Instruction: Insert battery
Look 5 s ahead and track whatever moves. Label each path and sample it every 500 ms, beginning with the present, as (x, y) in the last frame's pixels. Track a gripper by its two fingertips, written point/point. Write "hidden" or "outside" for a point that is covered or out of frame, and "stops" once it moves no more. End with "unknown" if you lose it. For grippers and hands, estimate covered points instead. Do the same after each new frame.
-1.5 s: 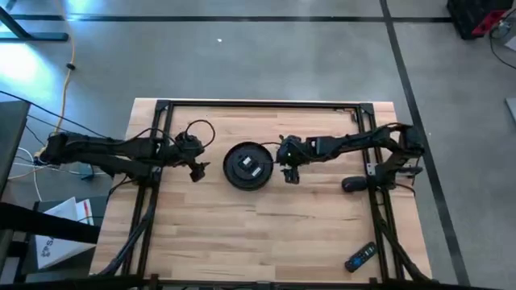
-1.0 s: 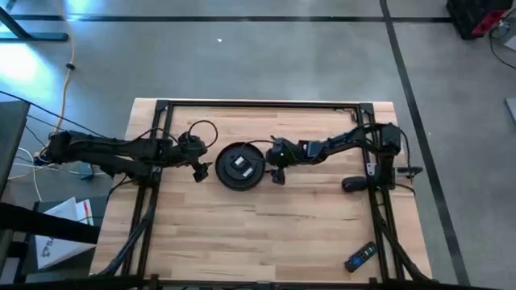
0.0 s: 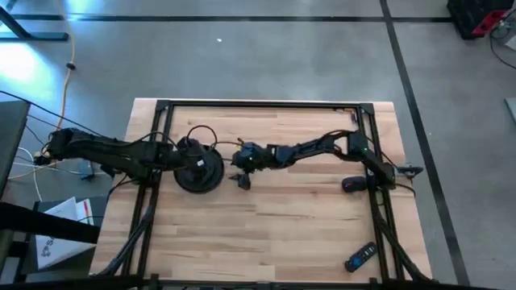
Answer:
left gripper: (209, 167)/(206, 168) (215, 163)/(209, 160) (221, 160)/(213, 151) (224, 157)/(215, 145) (224, 155)/(214, 143) stops
right gripper: (223, 160)/(223, 158) (263, 143)/(263, 138) (303, 126)/(304, 118) (329, 114)/(332, 105) (334, 111)/(338, 103) (336, 112)/(341, 105) (338, 113)/(341, 106) (339, 112)/(340, 108) (336, 110)/(337, 107) (332, 113)/(333, 110) (324, 125)/(323, 122)

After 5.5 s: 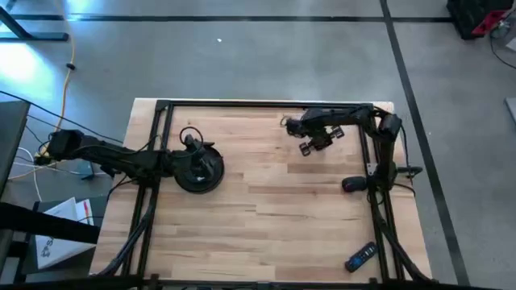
left gripper: (223, 157)/(214, 143) (224, 160)/(217, 145) (225, 160)/(218, 146) (225, 161)/(218, 147) (225, 162)/(218, 147) (223, 166)/(218, 152) (220, 176)/(217, 166) (217, 186)/(217, 179) (217, 192)/(215, 189) stops
right gripper: (316, 137)/(314, 134) (309, 151)/(307, 147) (311, 159)/(309, 155) (313, 167)/(311, 164) (305, 162)/(303, 159) (297, 161)/(295, 158) (288, 164)/(288, 161) (281, 167)/(281, 164) (277, 169)/(277, 165) stops

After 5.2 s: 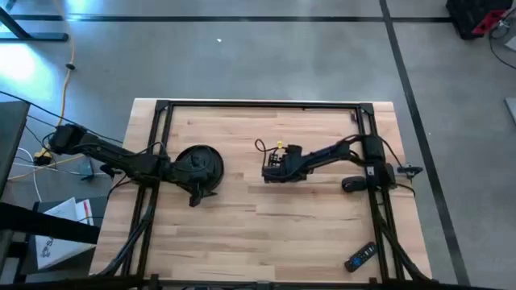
round black device with battery compartment: (199, 169) (199, 169) (199, 169) (203, 166) (207, 162) (215, 157) (223, 151) (232, 146) stops
small battery: hidden hidden hidden hidden hidden hidden hidden (275, 164) (268, 158) (266, 153) (266, 148)
left gripper: (218, 194)/(215, 193) (208, 193)/(205, 191) (199, 209)/(197, 206) (201, 198)/(199, 195) (203, 187)/(200, 184) (210, 178)/(207, 176) (218, 171)/(216, 169) (227, 163)/(224, 161) (226, 154)/(224, 152) (227, 150)/(226, 148) (229, 149)/(230, 147)
right gripper: (276, 169)/(276, 166) (265, 178)/(265, 175) (249, 175)/(250, 172) (249, 173)/(249, 169) (248, 170)/(248, 167) (255, 169)/(256, 166) (264, 168)/(265, 164) (273, 166)/(275, 163) (267, 161)/(269, 157) (264, 155)/(266, 151) (265, 151)/(266, 147)

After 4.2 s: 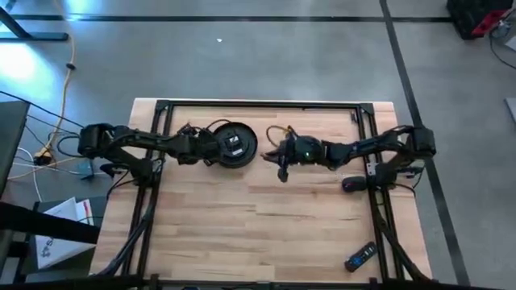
round black device with battery compartment: (234, 145) (234, 145) (234, 145) (234, 145) (234, 145) (234, 146) (240, 165) stops
small battery: (265, 155) (266, 151) (267, 147) (266, 146) (265, 147) (265, 147) (265, 147) (248, 157) (239, 167) stops
left gripper: (225, 151)/(223, 148) (228, 150)/(228, 147) (230, 149)/(232, 146) (229, 140)/(231, 138) (224, 126)/(227, 125) (232, 131)/(235, 129) (239, 148)/(242, 147) (231, 153)/(234, 151) (229, 169)/(229, 166) stops
right gripper: (264, 158)/(265, 154) (264, 154)/(266, 150) (265, 149)/(267, 145) (265, 148)/(266, 144) (264, 149)/(265, 145) (264, 149)/(265, 145) (264, 149)/(265, 145) (248, 160)/(248, 155) (239, 168)/(239, 164) stops

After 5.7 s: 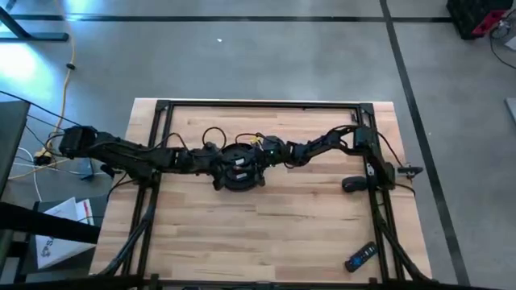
right gripper: (238, 170)/(237, 166) (241, 172)/(239, 167) (248, 167)/(246, 163) (247, 166)/(246, 163) (246, 166)/(245, 162) (246, 164)/(245, 161) (246, 163)/(245, 159) (246, 162)/(245, 159) (247, 163)/(246, 160) (243, 164)/(242, 161) (239, 166)/(238, 163)

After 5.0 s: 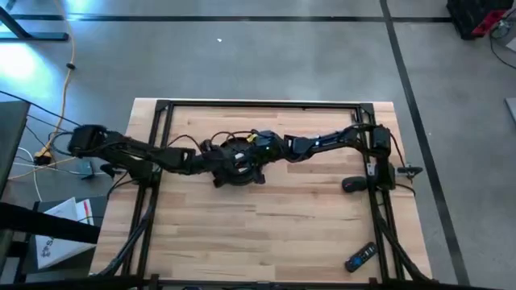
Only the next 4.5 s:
right gripper: (239, 166)/(238, 163) (243, 165)/(242, 162) (247, 165)/(246, 161) (250, 161)/(249, 158) (252, 155)/(251, 152) (249, 157)/(248, 154) (244, 162)/(244, 159) stops

